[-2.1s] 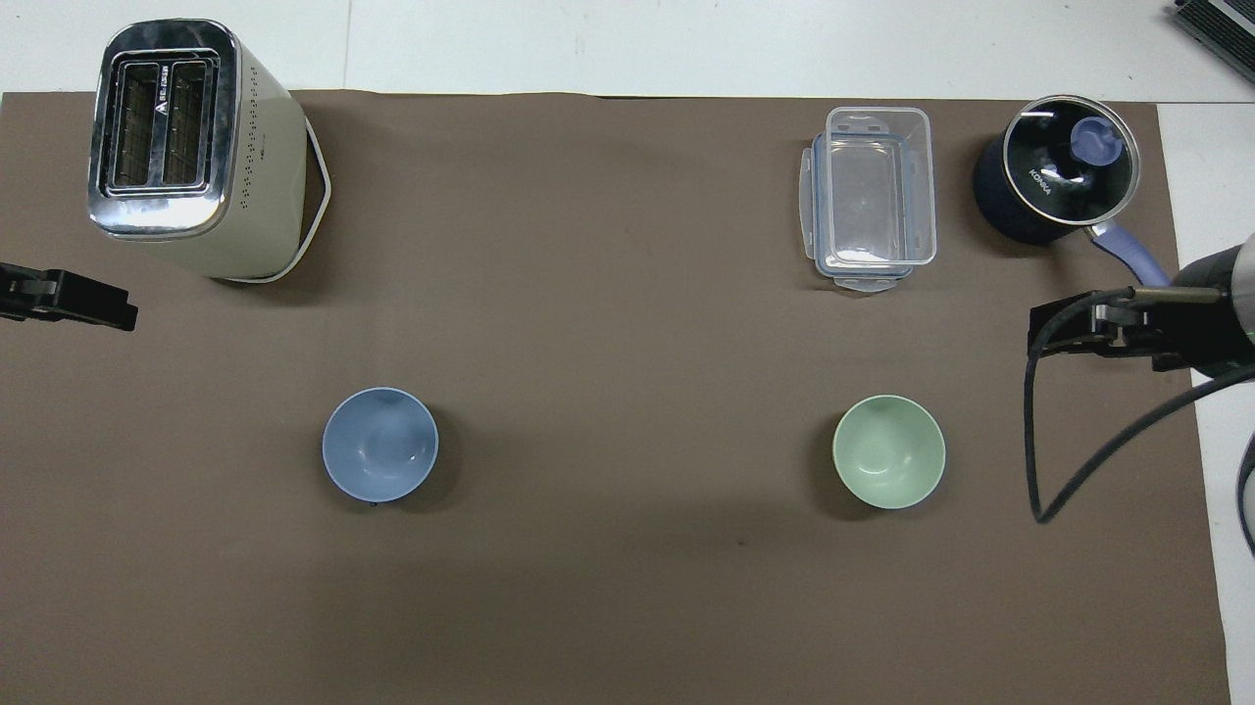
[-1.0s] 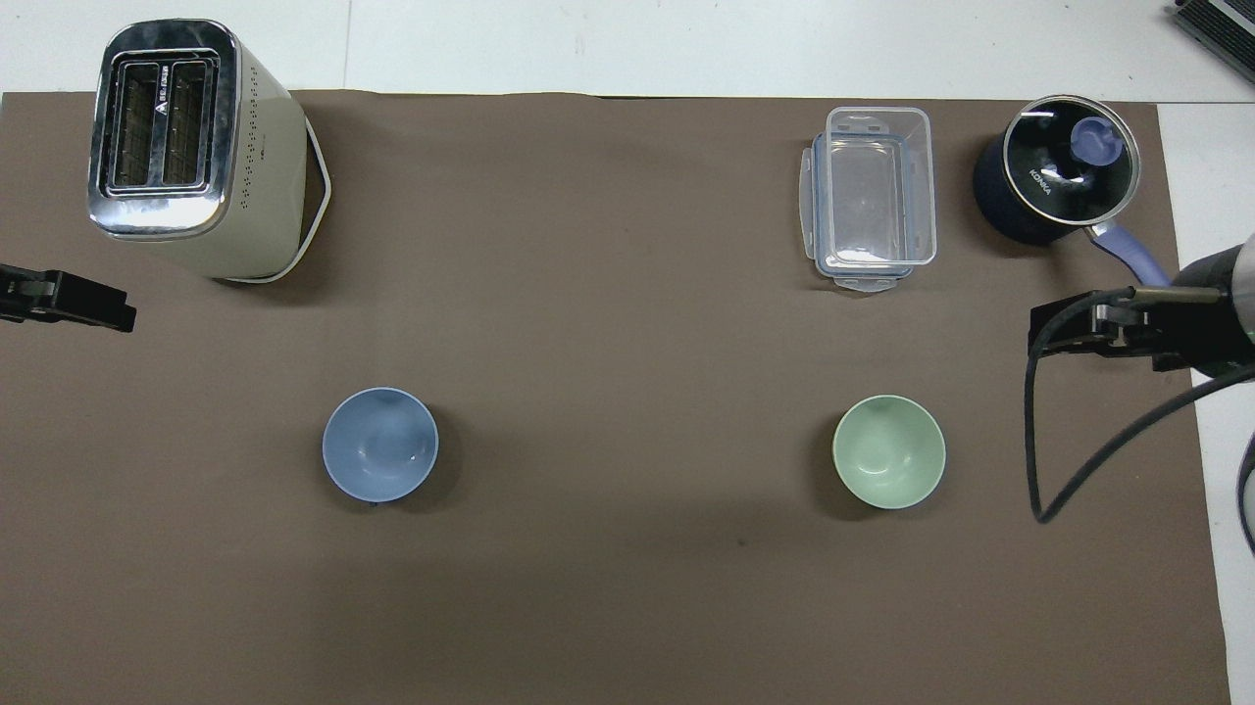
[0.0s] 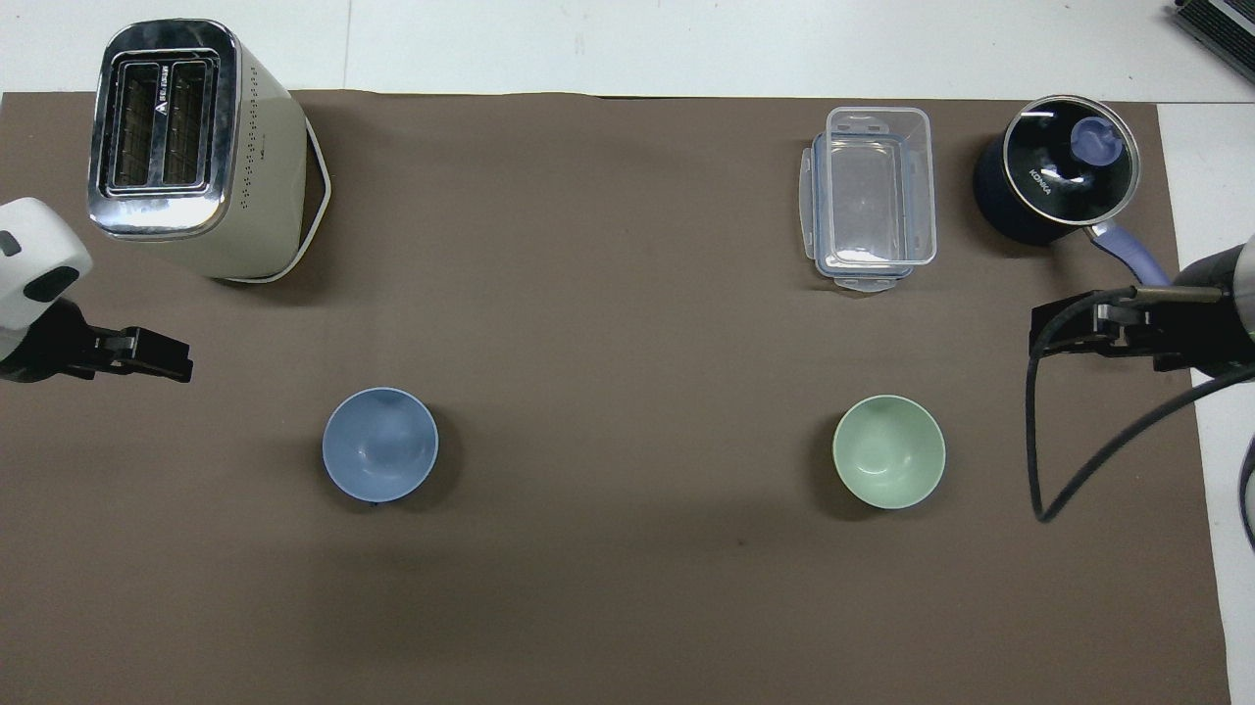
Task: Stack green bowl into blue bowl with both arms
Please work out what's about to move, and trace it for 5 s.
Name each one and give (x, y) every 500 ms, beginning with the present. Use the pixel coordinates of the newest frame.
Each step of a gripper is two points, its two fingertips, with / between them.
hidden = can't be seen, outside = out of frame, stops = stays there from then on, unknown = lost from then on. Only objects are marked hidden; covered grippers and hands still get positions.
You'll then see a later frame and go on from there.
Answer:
blue bowl: (380, 445) (380, 445) (381, 445) (388, 446) (400, 445) (407, 442) (401, 405) (479, 412) (559, 451) (584, 467) (586, 472)
robot's left gripper: (180, 369)/(88, 368) (275, 398)/(191, 387) (337, 434)/(261, 421) (405, 460)/(335, 457) (387, 461)/(355, 460) (362, 438)/(355, 438) (348, 405)/(342, 405) (430, 408)/(425, 408) (527, 442)/(522, 442) (548, 463)/(543, 463) (551, 450)/(502, 448)
robot's right gripper: (1165, 353)/(1046, 341) (1165, 353)/(1047, 341) (1166, 353)/(1047, 341) (1166, 353)/(1047, 341) (1170, 353)/(1052, 340) (1175, 352)/(1056, 339) (1182, 352)/(1063, 338) stops

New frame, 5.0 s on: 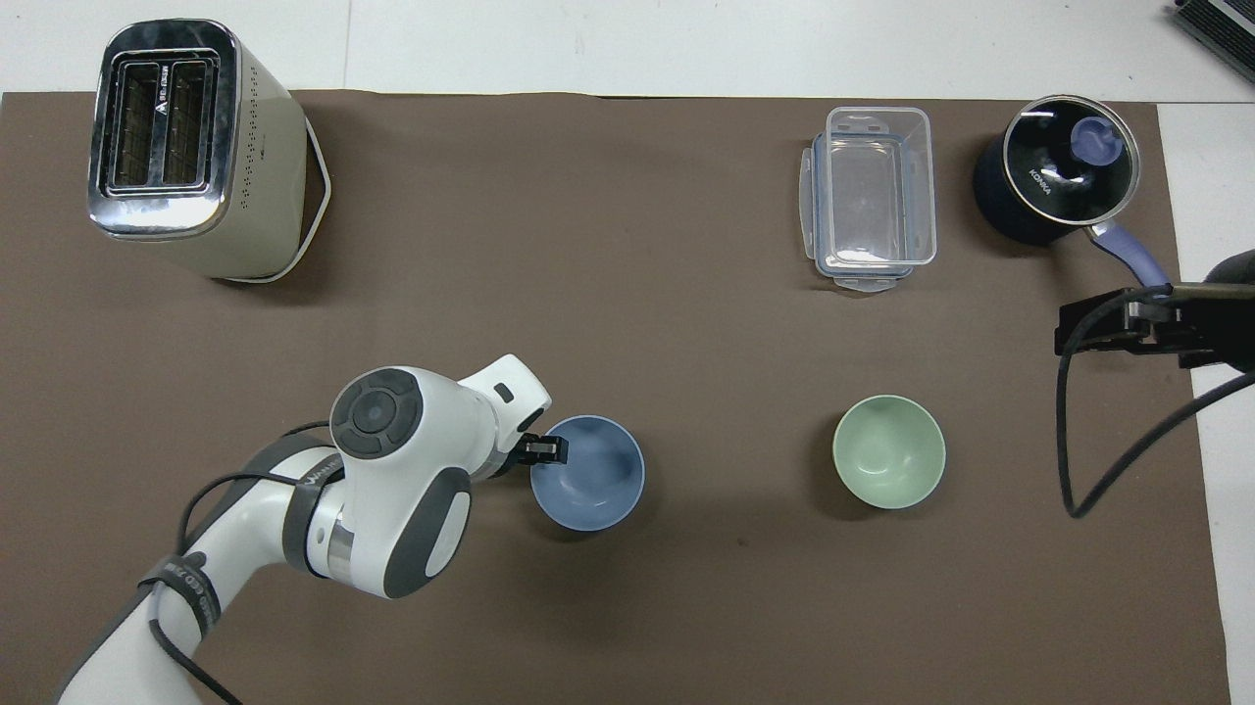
green bowl: (888, 452) (888, 452) (888, 452) (888, 452) (888, 452) (888, 452) (888, 452) (888, 452) (886, 451) (861, 446) (768, 458)
robot's left gripper: (551, 450)/(501, 448) (495, 394)/(424, 398) (372, 338)/(294, 350) (281, 310)/(190, 321) (218, 306)/(122, 321) (196, 306)/(96, 320) (180, 312)/(79, 318) (165, 312)/(63, 318) stops
robot's right gripper: (1191, 350)/(1072, 339) (1191, 350)/(1072, 339) (1188, 347)/(1070, 337) (1134, 347)/(1027, 339) (1028, 362)/(944, 359) (985, 393)/(914, 393) (968, 415)/(904, 420) (955, 429)/(900, 437) (933, 434)/(922, 436) (910, 432)/(908, 433) (818, 445)/(815, 446)

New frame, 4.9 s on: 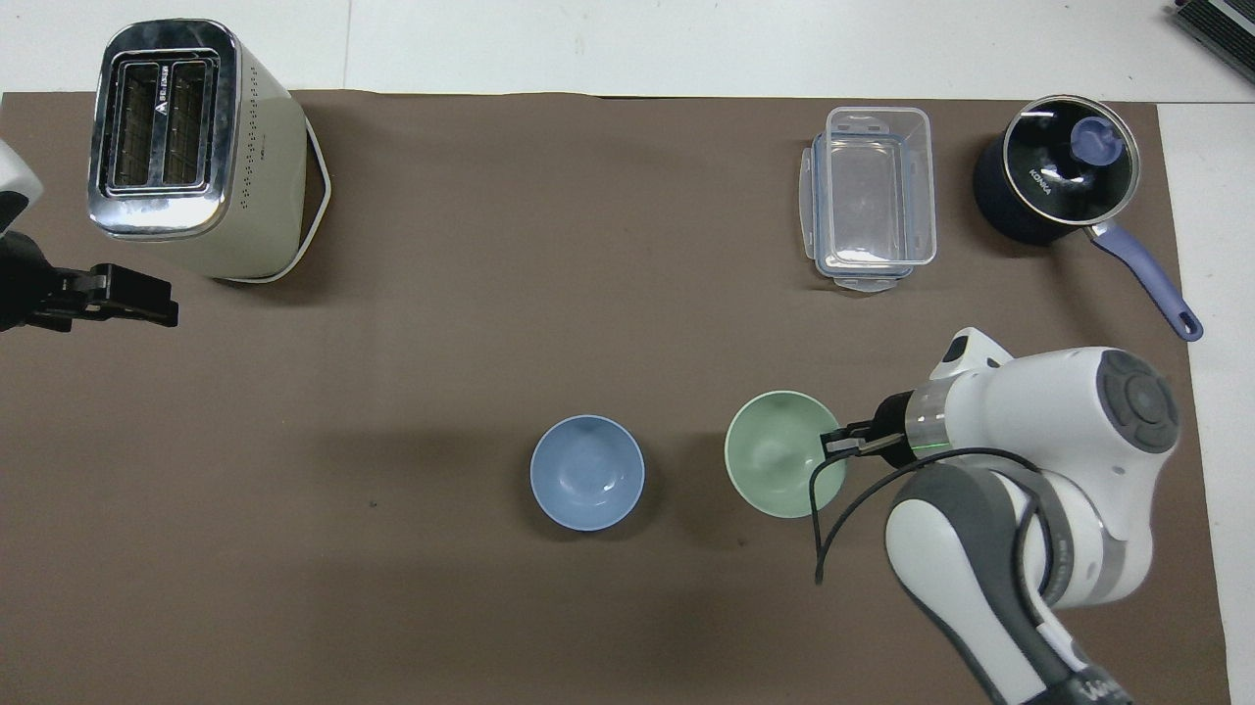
green bowl: (784, 454) (673, 481) (597, 487) (588, 469) stops
robot's right gripper: (833, 441)/(830, 442) (728, 472)/(724, 472) (658, 476)/(655, 476) (642, 462)/(639, 463) (641, 463)/(637, 464) (643, 462)/(639, 462) (658, 458)/(622, 463) (676, 438)/(626, 443) (829, 373)/(744, 367) (1034, 322)/(932, 309) (1147, 341)/(1023, 327)

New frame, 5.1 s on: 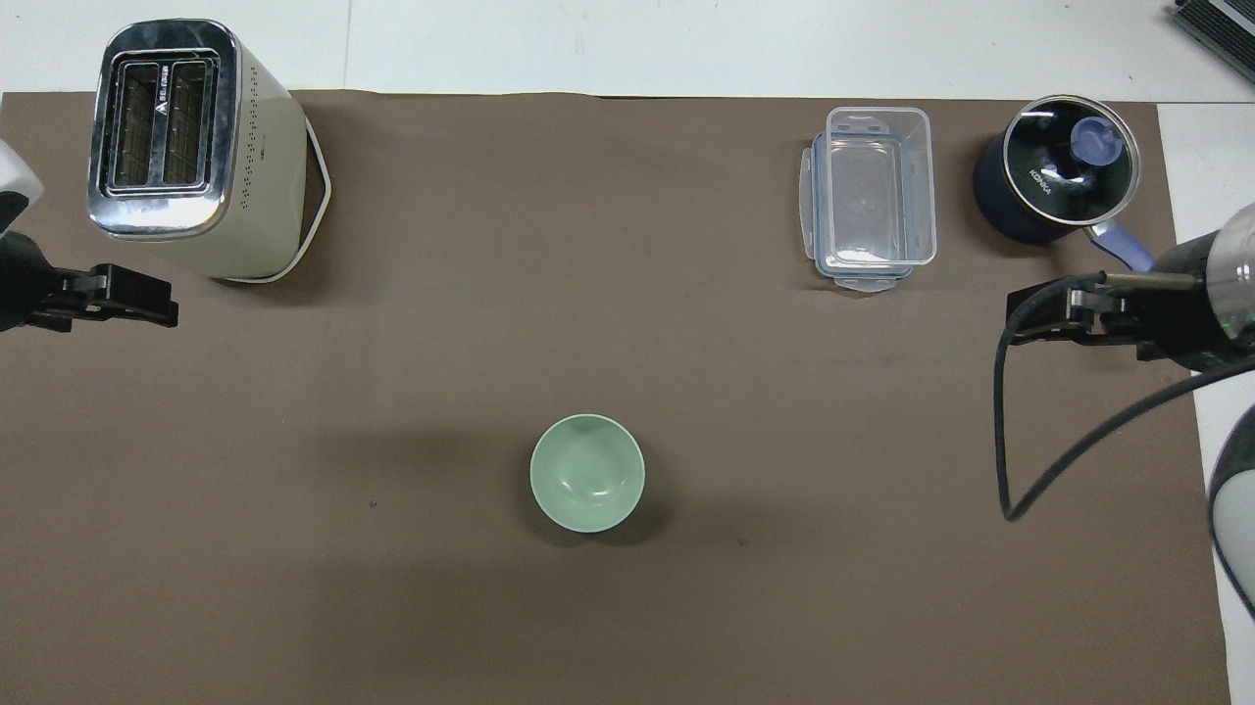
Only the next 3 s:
robot's right gripper: (1147, 342)/(1024, 329) (1128, 368)/(1016, 360) (1131, 370)/(1021, 357) (1146, 359)/(1032, 346) (1155, 346)/(1040, 333) stops

